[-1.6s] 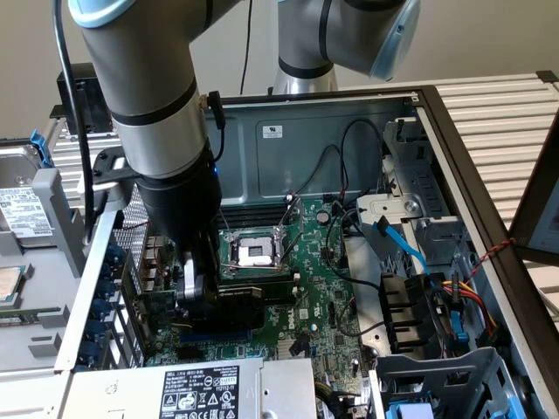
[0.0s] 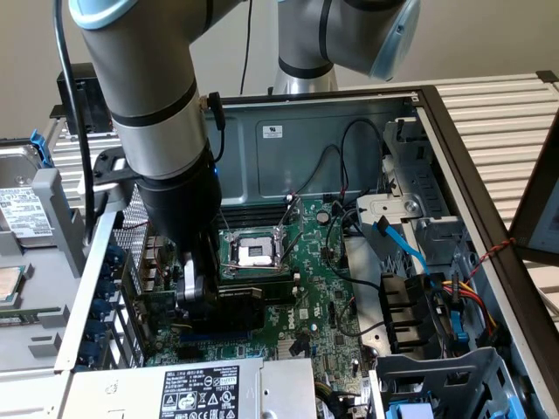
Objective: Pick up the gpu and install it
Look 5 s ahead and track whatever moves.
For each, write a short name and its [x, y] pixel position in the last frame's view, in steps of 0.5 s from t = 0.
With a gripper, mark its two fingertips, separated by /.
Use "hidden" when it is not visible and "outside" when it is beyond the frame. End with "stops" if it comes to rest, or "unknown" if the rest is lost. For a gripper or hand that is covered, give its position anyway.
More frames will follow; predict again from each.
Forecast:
black two-finger gripper: [207, 314]/[208, 307] [207, 314]/[208, 307] [207, 314]/[207, 307] [206, 314]/[207, 307] [206, 314]/[207, 307] [206, 316]/[207, 306] [207, 322]/[209, 297] [207, 325]/[209, 291] [207, 324]/[209, 288] [206, 308]/[208, 273] [204, 293]/[206, 258]

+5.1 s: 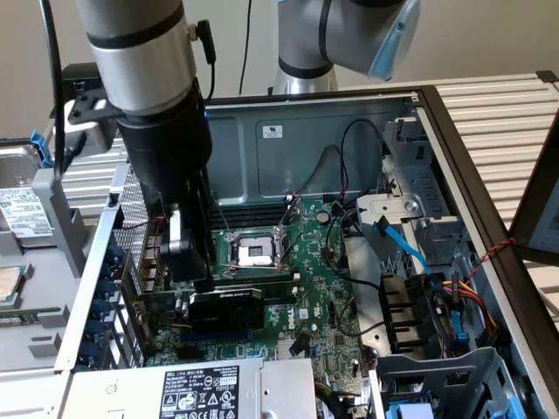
black two-finger gripper: [204, 290]/[205, 255] [202, 285]/[204, 249] [202, 283]/[204, 247] [202, 283]/[204, 247] [202, 283]/[204, 247] [202, 283]/[204, 247] [202, 275]/[204, 258] [200, 272]/[202, 266] [197, 277]/[198, 271] [195, 279]/[197, 274] [194, 282]/[196, 277]

